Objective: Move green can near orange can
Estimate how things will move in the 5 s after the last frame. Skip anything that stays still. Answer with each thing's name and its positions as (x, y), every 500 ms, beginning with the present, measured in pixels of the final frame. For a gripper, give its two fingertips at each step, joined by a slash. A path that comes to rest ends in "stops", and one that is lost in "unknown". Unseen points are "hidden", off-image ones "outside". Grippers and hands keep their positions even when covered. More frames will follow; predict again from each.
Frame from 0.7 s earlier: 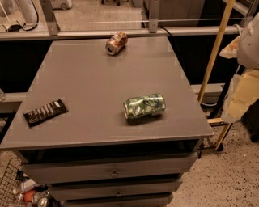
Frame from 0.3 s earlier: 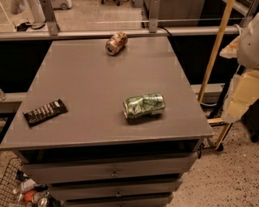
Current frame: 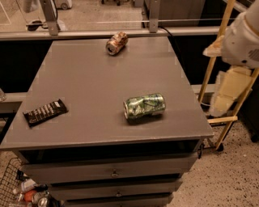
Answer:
green can: (144, 106) (144, 106) (144, 106) (144, 106) (144, 106) (147, 103) (152, 95) (158, 84) (165, 73) (163, 59) (155, 52)
robot gripper: (214, 114)/(204, 53) (188, 109)/(173, 55) (173, 110)/(157, 63) (164, 115)/(149, 73) (155, 120)/(141, 84) (155, 116)/(148, 88) (159, 106)/(155, 82) (163, 95)/(163, 73) (168, 84)/(171, 63) (165, 70)/(169, 51) (155, 62)/(160, 45)

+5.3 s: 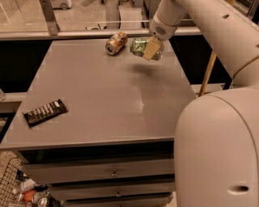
green can: (147, 49) (144, 52) (139, 53) (135, 53) (132, 53) (130, 53) (129, 54) stops
robot gripper: (146, 59)/(152, 42) (142, 61)/(149, 45) (138, 62)/(145, 46) (133, 62)/(141, 46) (129, 62)/(138, 46) (127, 62)/(136, 46) (127, 62)/(136, 46) (126, 64)/(137, 47) (122, 69)/(141, 46) (123, 70)/(143, 46) (124, 70)/(144, 45)

